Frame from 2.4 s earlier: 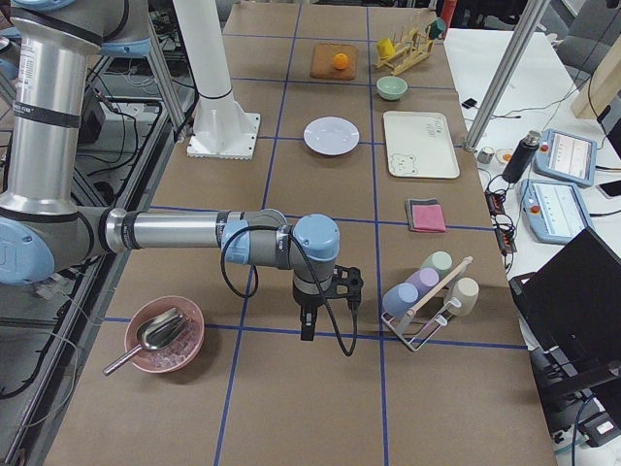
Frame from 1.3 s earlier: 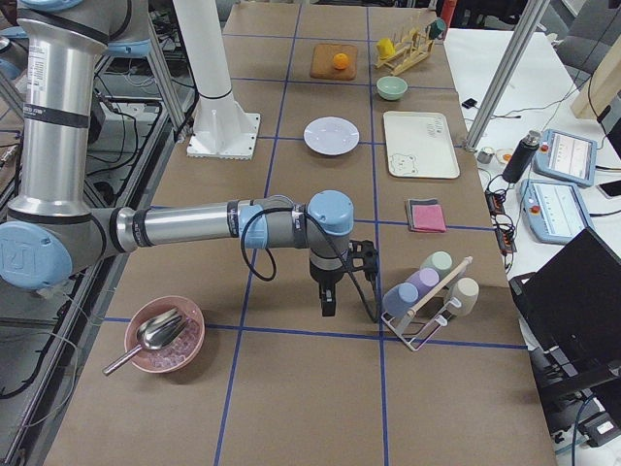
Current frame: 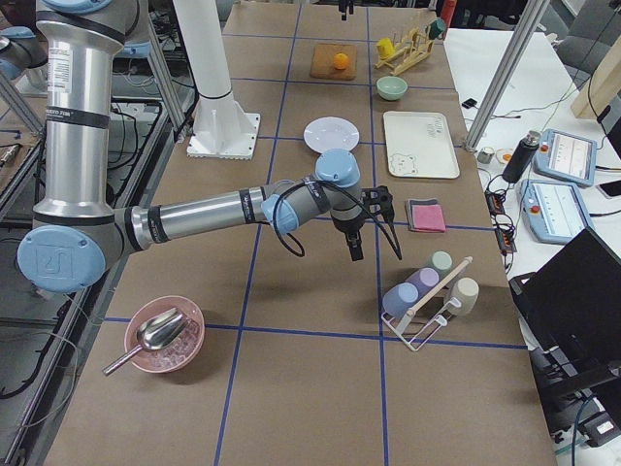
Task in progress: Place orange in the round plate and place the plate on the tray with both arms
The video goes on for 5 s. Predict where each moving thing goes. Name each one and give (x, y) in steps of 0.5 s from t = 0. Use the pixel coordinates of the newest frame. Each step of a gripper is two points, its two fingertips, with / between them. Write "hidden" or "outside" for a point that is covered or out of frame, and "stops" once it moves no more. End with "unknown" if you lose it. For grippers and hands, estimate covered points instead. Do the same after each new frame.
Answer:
orange: (341, 61) (341, 61) (341, 61) (341, 61) (341, 61) (342, 61) (340, 79) (335, 109) (331, 131) (331, 138) hidden
robot's left gripper: (353, 15)/(346, 21) (347, 39)/(342, 47) (345, 51)/(339, 60) (347, 59)/(341, 68) (347, 61)/(341, 70) (347, 62)/(342, 69) (348, 78)/(345, 84) (338, 106)/(337, 116) (334, 133)/(335, 144) (335, 138)/(335, 149) (339, 127)/(338, 140)
robot's right gripper: (352, 229)/(358, 258) (349, 224)/(354, 253) (348, 224)/(353, 252) (348, 223)/(353, 252) (349, 223)/(354, 252) (349, 222)/(354, 251) (348, 218)/(354, 246) stops

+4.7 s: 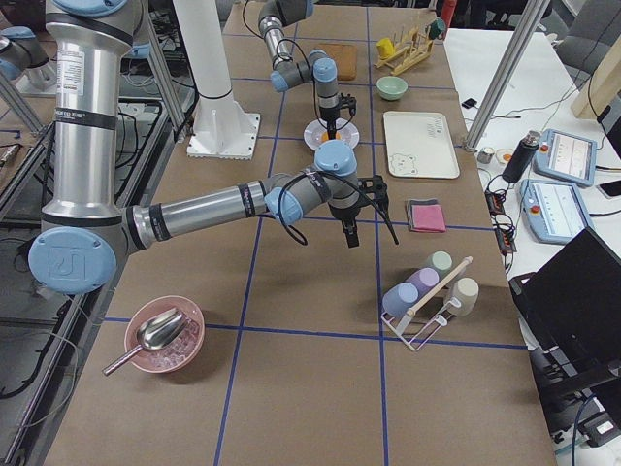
robot's left gripper: (335, 136)/(335, 148) (342, 115)/(340, 127) (351, 68)/(344, 79) (362, 22)/(352, 32) outside outside stops
robot's right gripper: (347, 216)/(353, 244) (349, 207)/(354, 234) (351, 172)/(351, 198) (334, 136)/(328, 161) (323, 118)/(313, 142) (316, 114)/(304, 136) (320, 128)/(306, 146) (326, 142)/(313, 158) (329, 144)/(319, 157) (331, 144)/(321, 155) (329, 147)/(325, 152)

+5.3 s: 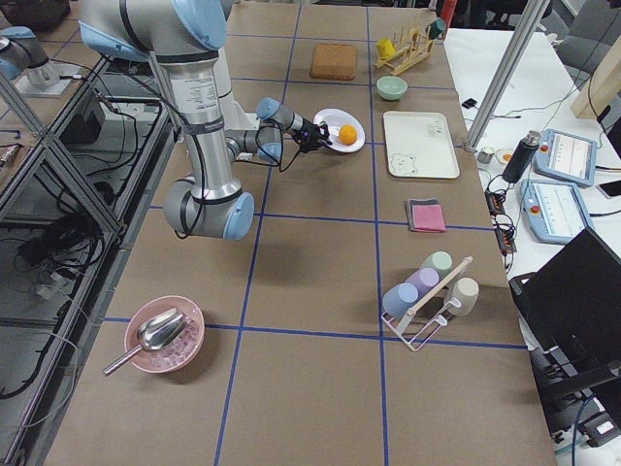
orange: (347, 134) (359, 127) (370, 119) (397, 121) (428, 126) (426, 130) (424, 133) stops
round white plate: (339, 130) (351, 125) (364, 120) (390, 121) (420, 124) (418, 128) (417, 132) stops
robot's right gripper: (331, 145)/(329, 149) (339, 135)/(338, 136) (351, 129)/(350, 130) (379, 130)/(379, 131) (408, 131)/(407, 132) (409, 135)/(408, 136) (402, 131)/(396, 137) (393, 123)/(380, 141) (387, 134)/(379, 152) (385, 156)/(384, 177) (374, 202)/(378, 227)

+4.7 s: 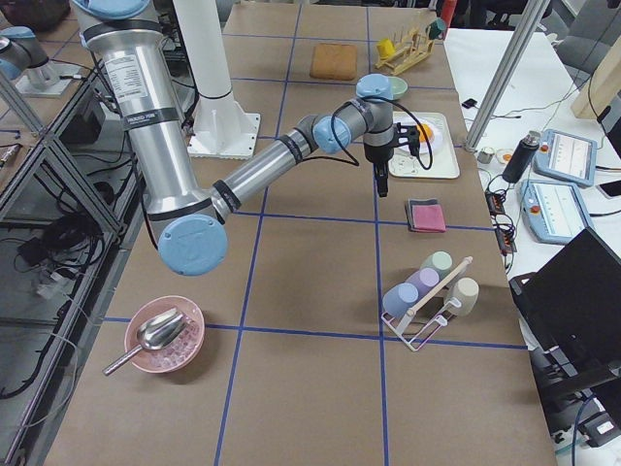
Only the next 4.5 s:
robot's right gripper: (382, 170)/(383, 191) (363, 225)/(368, 253) (318, 275)/(319, 307) (309, 286)/(308, 318) (309, 285)/(309, 318) (309, 282)/(309, 315) (308, 280)/(307, 312) (306, 284)/(305, 316) (308, 280)/(307, 313) (310, 276)/(309, 310)

